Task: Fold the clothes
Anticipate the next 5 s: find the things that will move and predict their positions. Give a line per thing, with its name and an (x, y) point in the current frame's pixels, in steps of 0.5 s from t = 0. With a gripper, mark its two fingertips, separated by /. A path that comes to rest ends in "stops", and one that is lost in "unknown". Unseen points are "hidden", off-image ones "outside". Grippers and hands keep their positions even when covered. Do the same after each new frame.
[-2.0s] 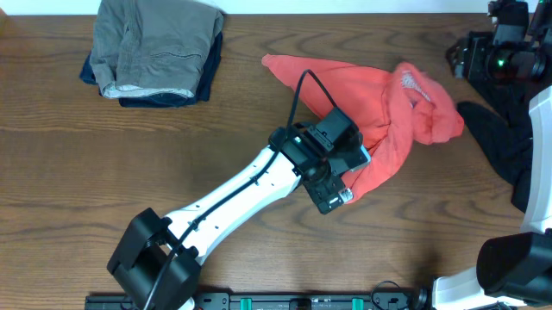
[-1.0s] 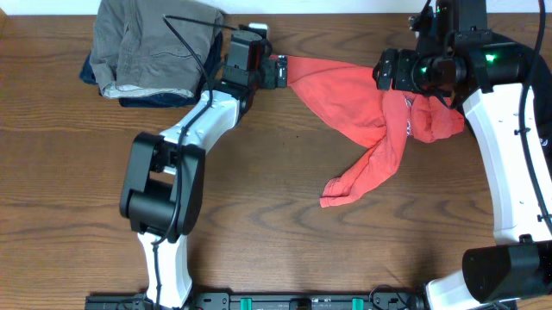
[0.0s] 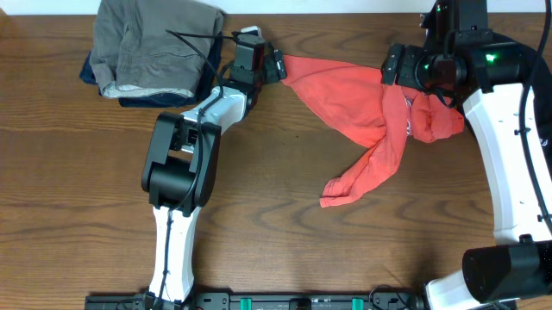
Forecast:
red T-shirt: (379, 114) (379, 114) (379, 114) (374, 113) (344, 107) (315, 102) (302, 101) stops
robot's left gripper: (250, 61)/(280, 55) (253, 52)/(280, 47) (254, 60)/(279, 55) (263, 60)/(284, 56) (273, 63)/(274, 62) (231, 30)/(232, 30) (216, 31)/(217, 31) (215, 42)/(216, 42) stops
robot's right gripper: (383, 68)/(425, 77) (383, 67)/(425, 76) (384, 65)/(425, 74) (384, 65)/(425, 74) (384, 66)/(425, 75) (380, 76)/(419, 84) (345, 126)/(382, 127) (326, 179)/(343, 179) (333, 195)/(347, 195) (335, 190)/(351, 191) (335, 197)/(347, 197)

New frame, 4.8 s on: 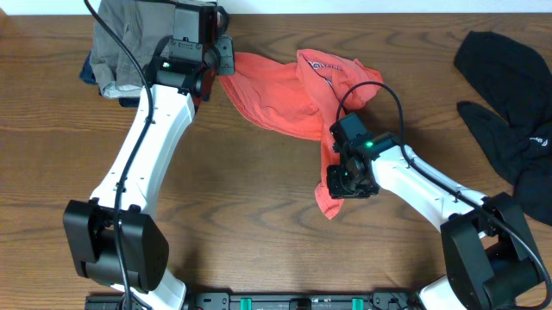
red T-shirt: (300, 104) (300, 104) (301, 105) (309, 93) (320, 72) (332, 52) (306, 96) (341, 90) (332, 30) (342, 52) (347, 70)
robot's left gripper: (213, 46)/(215, 46) (212, 47)/(213, 47) (211, 48)/(212, 49) (211, 53)/(211, 53) (173, 21)/(175, 21) outside outside outside outside outside (188, 75)/(189, 75)
robot's right gripper: (332, 193)/(345, 193) (343, 195)/(343, 195) (356, 180)/(356, 180) (367, 152)/(367, 152) (458, 38)/(458, 38) outside outside outside outside outside (512, 56)/(512, 56)

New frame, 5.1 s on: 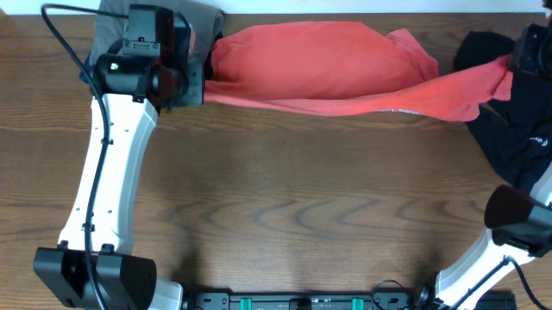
red T-shirt: (345, 71) (341, 103) (328, 136) (332, 138) (329, 127) (328, 123) stops
robot's left gripper: (188, 87)/(189, 87) (184, 139)/(186, 139) (191, 187)/(192, 187) (196, 159)/(197, 159) (183, 141)/(184, 141) (183, 126)/(184, 125) (189, 118)/(190, 118) (205, 117)/(206, 117) (188, 119)/(224, 116) (177, 91)/(220, 93) (207, 41)/(247, 53)
robot's right gripper: (513, 62)/(513, 62) (514, 129)/(514, 129) (473, 188)/(473, 188) (456, 202)/(456, 202) (474, 183)/(474, 183) (468, 160)/(468, 160) (463, 156)/(463, 156) (468, 146)/(468, 146) (453, 136)/(484, 155) (452, 110)/(494, 125) (427, 95)/(474, 101)

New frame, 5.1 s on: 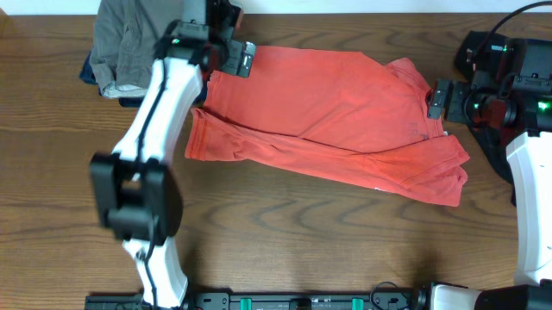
robot's left gripper: (211, 43)/(249, 57) (220, 51)/(248, 67) (216, 55)/(242, 70) (222, 60)/(228, 63) (223, 71)/(224, 71) (211, 48)/(212, 48) (211, 53)/(212, 53) (211, 54)/(212, 54) (206, 57)/(206, 58) (203, 51)/(204, 52) (199, 72)/(200, 72)
robot's right gripper: (427, 97)/(474, 103) (425, 98)/(472, 103) (425, 98)/(471, 103) (425, 95)/(471, 100) (427, 92)/(470, 97) (428, 58)/(465, 60) (400, 71)/(427, 72) (398, 73)/(403, 73) (418, 68)/(418, 68) (442, 37)/(442, 37) (434, 74)/(434, 74)

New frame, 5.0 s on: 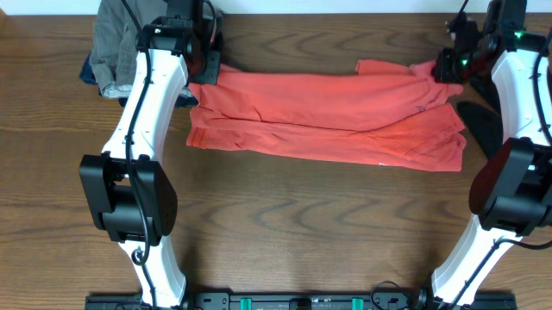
red T-shirt: (332, 117) (337, 125) (338, 127) (338, 128) (338, 128) (338, 128) (338, 127) (335, 133) stops
robot's left gripper: (199, 72)/(200, 72) (196, 97)/(202, 99) (175, 104)/(214, 113) (183, 115)/(219, 124) (184, 114)/(220, 123) (184, 113)/(220, 123) (185, 113)/(220, 122) (185, 112)/(220, 122) (185, 112)/(220, 122) (192, 117)/(225, 128) (200, 132)/(230, 145)
robot's right gripper: (434, 74)/(434, 74) (425, 108)/(436, 110) (423, 113)/(446, 118) (417, 78)/(440, 79) (357, 75)/(387, 67) (357, 80)/(371, 76) (378, 64)/(378, 64) (375, 109)/(375, 109) (373, 127)/(392, 129) (384, 108)/(417, 111) (391, 97)/(426, 101)

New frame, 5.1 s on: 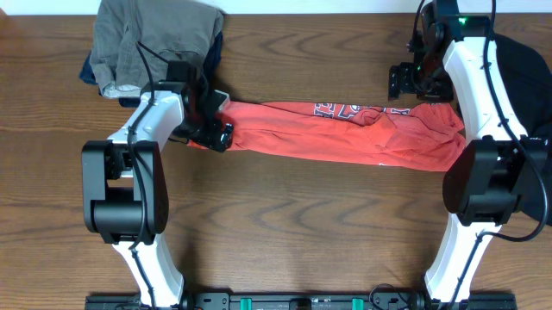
red T-shirt: (335, 134) (336, 135) (343, 136) (349, 137) (354, 138) stops
robot's left gripper: (201, 132)/(229, 144) (211, 142)/(212, 142) (198, 126)/(199, 126) (270, 129)/(270, 130) (307, 128)/(308, 129) (313, 116)/(340, 144) (262, 88)/(298, 110) (273, 102)/(304, 120) (287, 118)/(296, 124) (310, 124)/(319, 132) (350, 116)/(359, 123)
robot's right gripper: (390, 97)/(425, 101) (387, 97)/(420, 100) (379, 94)/(411, 97) (378, 94)/(411, 97) (378, 94)/(411, 97) (379, 93)/(412, 96) (400, 102)/(435, 110) (409, 126)/(437, 138) stops

